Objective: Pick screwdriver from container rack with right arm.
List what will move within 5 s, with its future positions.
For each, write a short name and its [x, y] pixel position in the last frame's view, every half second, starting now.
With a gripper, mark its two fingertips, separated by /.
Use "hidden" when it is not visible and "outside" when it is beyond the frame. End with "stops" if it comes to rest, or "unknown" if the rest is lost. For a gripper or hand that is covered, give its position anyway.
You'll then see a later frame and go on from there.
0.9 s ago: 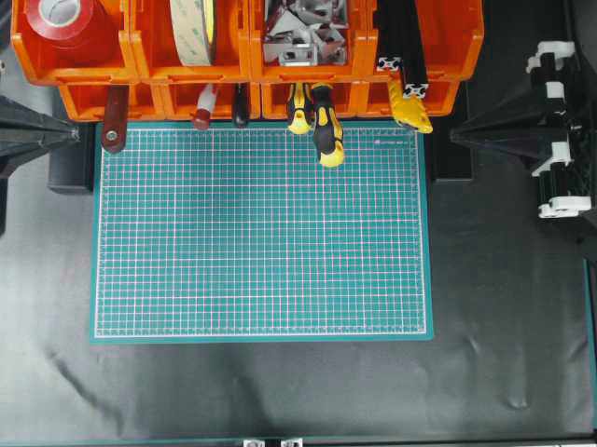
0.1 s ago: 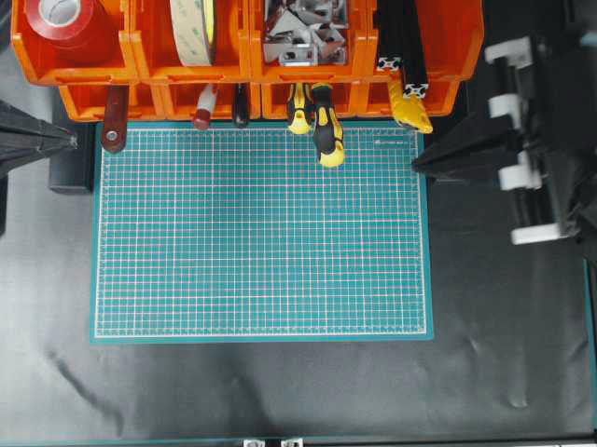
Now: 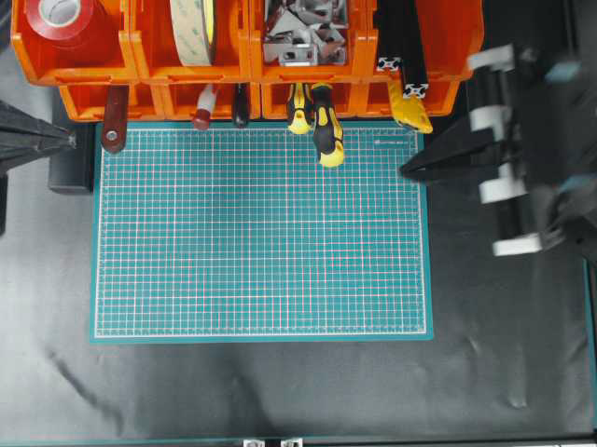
large yellow and black screwdriver: [325, 108] [325, 108] [325, 108] [325, 108] [325, 108] [325, 108] [329, 108] [346, 112] [376, 135] [397, 184] [386, 257]
robot's right gripper: [400, 178]/[398, 163] [348, 178]/[345, 167] [354, 199]/[354, 191] [347, 234]/[336, 189] [328, 189]/[314, 143] [322, 176]/[310, 136] [323, 166]/[316, 142] [350, 167]/[345, 142] [383, 191]/[382, 168] [405, 260]/[405, 241] [410, 333]/[409, 316]

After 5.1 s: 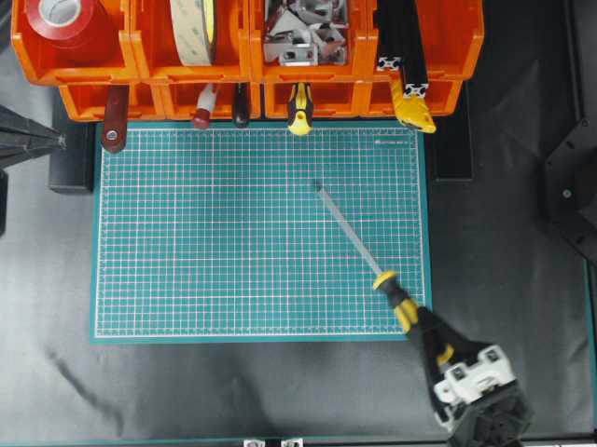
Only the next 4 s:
large yellow and black screwdriver: [382, 278] [324, 280] [290, 260] [269, 250] [268, 243] [277, 232] stops
robot's left gripper: [52, 127]/[51, 135] [40, 121]/[39, 129] [41, 120]/[40, 128] [40, 119]/[39, 128] [48, 126]/[47, 134] [48, 129]/[47, 137] [45, 128]/[44, 136] stops
robot's right gripper: [402, 350]/[398, 333] [356, 337]/[346, 319] [313, 314]/[302, 291] [303, 313]/[291, 289] [314, 326]/[296, 283] [318, 330]/[301, 280] [326, 304]/[315, 247] [360, 286]/[355, 222] [361, 286]/[357, 222]

